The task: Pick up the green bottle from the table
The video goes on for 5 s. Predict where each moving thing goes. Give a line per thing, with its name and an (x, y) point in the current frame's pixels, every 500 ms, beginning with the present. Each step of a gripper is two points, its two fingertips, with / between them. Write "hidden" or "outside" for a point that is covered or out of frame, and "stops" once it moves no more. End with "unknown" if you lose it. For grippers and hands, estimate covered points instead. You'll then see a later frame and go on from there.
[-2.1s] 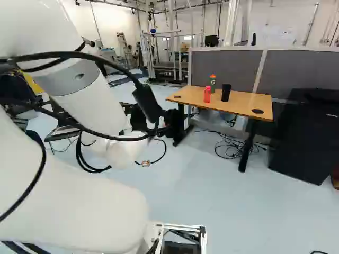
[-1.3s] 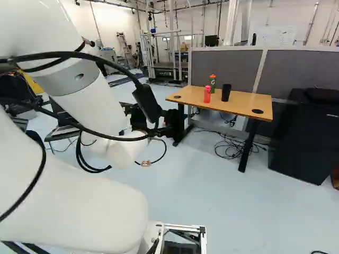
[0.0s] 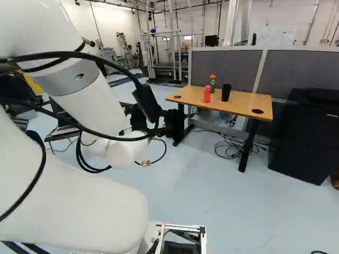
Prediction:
green bottle with orange cap: (212, 84) (213, 84) (212, 86) (213, 88) (214, 90) (215, 92) (217, 94) (216, 96) (212, 98) (208, 101) (204, 102)

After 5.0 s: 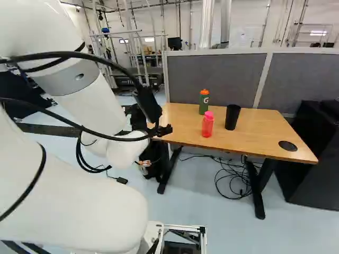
green bottle with orange cap: (204, 102) (198, 104) (191, 106) (183, 107) (181, 108) stops
black robot gripper: (172, 129)/(143, 127) (172, 129)/(143, 127) (172, 129)/(143, 127) (172, 128)/(143, 126) (172, 125)/(145, 122) (173, 121)/(149, 119) (176, 118)/(154, 116) (180, 116)/(159, 114) (185, 114)/(166, 112) (188, 112)/(169, 110) (189, 109)/(172, 107)

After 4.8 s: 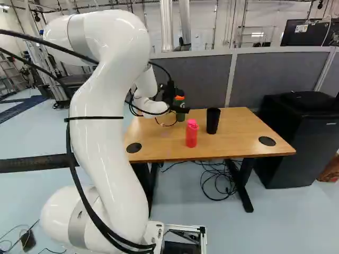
green bottle with orange cap: (180, 108) (180, 108) (178, 108) (177, 108) (173, 107) (168, 105) (163, 102) (161, 103) (160, 109) (159, 118) (158, 127)
black robot gripper: (189, 111)/(171, 108) (189, 107)/(172, 106) (186, 107)/(171, 105) (183, 106)/(170, 105) (180, 105)/(167, 104) (176, 102)/(162, 101) (171, 100)/(156, 99) (169, 100)/(154, 99) (168, 105)/(153, 105) (167, 113)/(152, 114) (166, 121)/(150, 123)

